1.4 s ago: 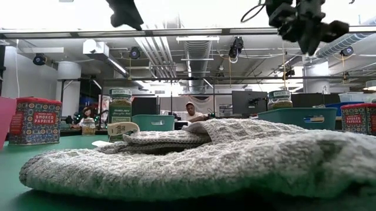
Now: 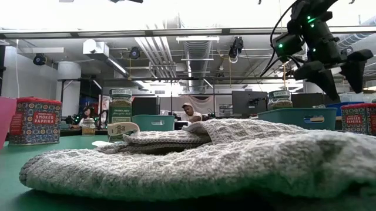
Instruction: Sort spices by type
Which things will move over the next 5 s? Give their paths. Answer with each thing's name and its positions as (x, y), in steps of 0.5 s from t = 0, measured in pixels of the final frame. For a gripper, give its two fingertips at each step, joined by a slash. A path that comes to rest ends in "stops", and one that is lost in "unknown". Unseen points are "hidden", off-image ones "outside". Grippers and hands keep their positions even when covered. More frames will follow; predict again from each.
smoked paprika tin: (360, 121) (358, 121) (355, 121) (340, 106) (316, 80) (331, 12) hidden hidden hidden hidden hidden
robot's left gripper: (143, 2)/outside (142, 2)/outside (143, 1)/outside (143, 2)/outside (147, 1)/outside outside outside outside outside stops
robot's right gripper: (339, 97)/(362, 90) (359, 104)/outside (357, 113)/outside (347, 116)/(360, 113) (312, 73)/(323, 75) outside/(341, 11) outside outside outside outside outside

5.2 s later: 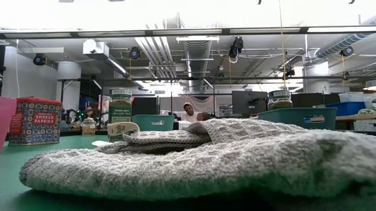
robot's left gripper: outside outside outside outside (133, 16)/(138, 12) (160, 21)/(161, 16) outside outside outside outside outside
robot's right gripper: outside (254, 16)/(271, 29) (225, 41)/(239, 51) (230, 52)/(240, 65) (216, 45)/(223, 58) (223, 6)/(225, 25) (217, 20)/(221, 32) (205, 58)/(208, 69) (208, 94)/(208, 104) (212, 139)/(211, 141) (214, 140)/(214, 140)

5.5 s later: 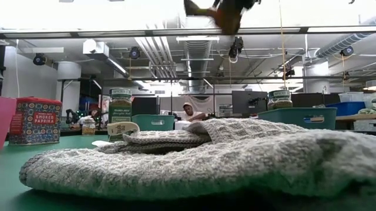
brown toy figure: (219, 15) hidden hidden hidden hidden hidden hidden (159, 110) (162, 135) stops
robot's left gripper: outside outside outside outside outside outside outside outside outside (174, 29)/(174, 29) (153, 106)/(151, 106)
robot's right gripper: (217, 11)/(217, 12) outside outside outside outside outside outside outside outside outside outside

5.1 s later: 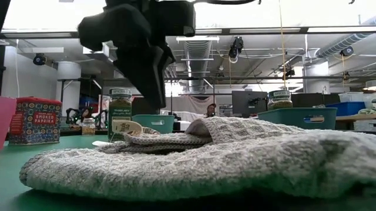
brown toy figure: (162, 135) hidden hidden hidden hidden (204, 50) hidden hidden hidden (235, 1) (227, 1)
robot's left gripper: (159, 107)/(156, 108) (153, 131)/(142, 137) (170, 123)/(163, 131) (164, 153)/(157, 164) (170, 166)/(170, 166) (184, 96)/(184, 96) outside outside outside outside outside

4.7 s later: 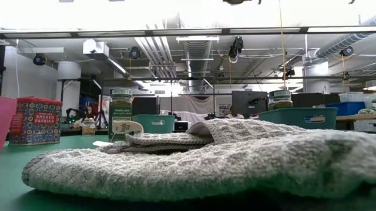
brown toy figure: (235, 1) (223, 1) (221, 1) (221, 1) hidden hidden hidden hidden hidden hidden hidden

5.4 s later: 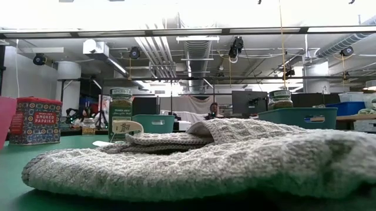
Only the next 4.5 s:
brown toy figure: hidden hidden hidden (230, 1) hidden hidden hidden hidden hidden (4, 67)

